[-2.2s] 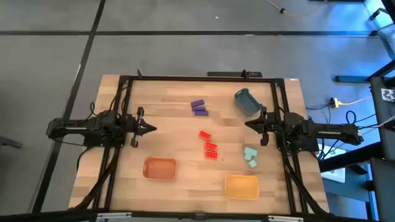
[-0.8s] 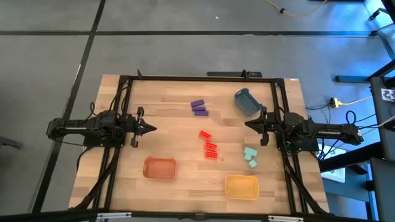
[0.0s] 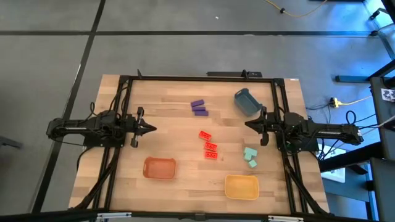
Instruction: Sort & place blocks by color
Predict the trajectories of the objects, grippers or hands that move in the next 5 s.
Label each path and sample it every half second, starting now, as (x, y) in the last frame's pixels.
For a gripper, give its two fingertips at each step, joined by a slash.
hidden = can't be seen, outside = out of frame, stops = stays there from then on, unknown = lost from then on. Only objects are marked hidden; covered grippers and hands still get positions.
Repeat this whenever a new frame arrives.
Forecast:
robot's right gripper: (245, 124)/(245, 123) (245, 124)/(245, 123) (245, 124)/(245, 123) (245, 124)/(245, 123) (268, 100)/(268, 99) (256, 110)/(256, 106) (262, 148)/(266, 142) (255, 157)/(258, 148) (255, 158)/(256, 148) stops

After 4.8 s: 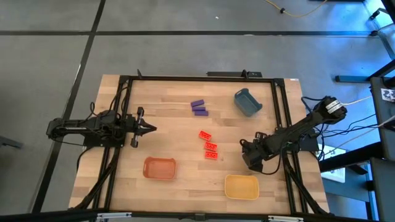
mint green rectangular block: hidden hidden hidden (249, 158) (228, 140) (213, 123) (212, 126) (212, 123) (204, 119) (189, 119) (188, 121)
robot's left gripper: (157, 129)/(156, 130) (156, 129)/(156, 129) (157, 129)/(156, 130) (157, 129)/(156, 129) (157, 129)/(156, 130) (157, 124)/(157, 124) (152, 128)/(151, 129) (142, 103)/(142, 104) (167, 103)/(166, 109) (185, 116)/(185, 123) (190, 118)/(189, 125)
robot's right gripper: (252, 157)/(254, 149) (253, 157)/(255, 150) (253, 156)/(254, 151) (255, 156)/(256, 151) (230, 148)/(230, 144) (212, 131)/(212, 127) (212, 134)/(212, 129) (212, 130)/(212, 125) (202, 126)/(203, 121) (187, 125)/(189, 120) (187, 127)/(189, 122)

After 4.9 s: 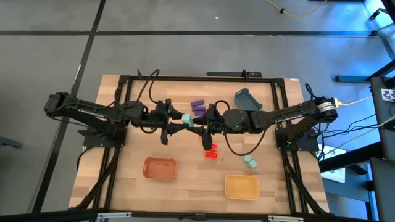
mint green rectangular block: (188, 121) (188, 122) (176, 117) (158, 118) (157, 120) hidden hidden hidden hidden hidden hidden
robot's left gripper: (190, 118)/(189, 125) (190, 119)/(189, 125) (177, 112)/(177, 117) (160, 115)/(160, 120) (159, 117)/(159, 122) (163, 133)/(163, 139) (151, 164)/(150, 169) (159, 169)/(157, 174) (159, 167)/(156, 174) (158, 152)/(155, 160) (162, 100)/(162, 110)
robot's right gripper: (187, 127)/(189, 122) (187, 129)/(189, 123) (201, 128)/(204, 116) (225, 123)/(232, 111) (229, 129)/(229, 120) (232, 127)/(230, 117) (231, 128)/(229, 118) (230, 129)/(229, 119) (230, 129)/(229, 119) (230, 129)/(229, 118) (232, 123)/(232, 111)

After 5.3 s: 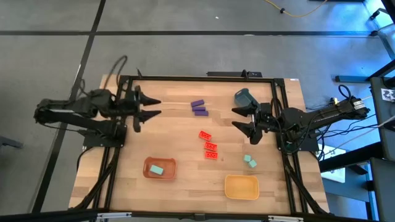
purple rectangular block: (201, 113) (201, 113) (201, 113) (201, 113) (201, 113) (201, 113) (202, 115) (212, 111) (225, 109) (225, 105) (226, 101)
robot's right gripper: (232, 122)/(232, 110) (232, 122)/(232, 110) (217, 117)/(222, 107) (209, 116)/(213, 104) (206, 119)/(208, 109) (205, 120)/(206, 112) (206, 119)/(206, 116) (216, 115)/(217, 111) (228, 114)/(229, 111) (227, 113)/(228, 110) (228, 107)/(229, 104)

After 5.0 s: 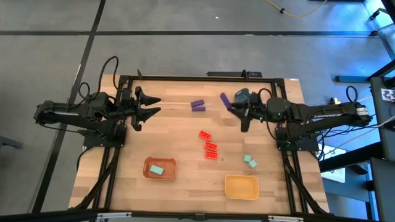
robot's left gripper: (161, 100)/(160, 108) (161, 97)/(161, 105) (172, 103)/(173, 111) (169, 113)/(169, 113) stops
robot's right gripper: (228, 107)/(229, 104) (250, 98)/(254, 96) (249, 103)/(252, 102) (246, 104)/(249, 102) (245, 105)/(248, 104) (243, 106)/(252, 102) (239, 91)/(247, 87) (227, 107)/(228, 99) stops

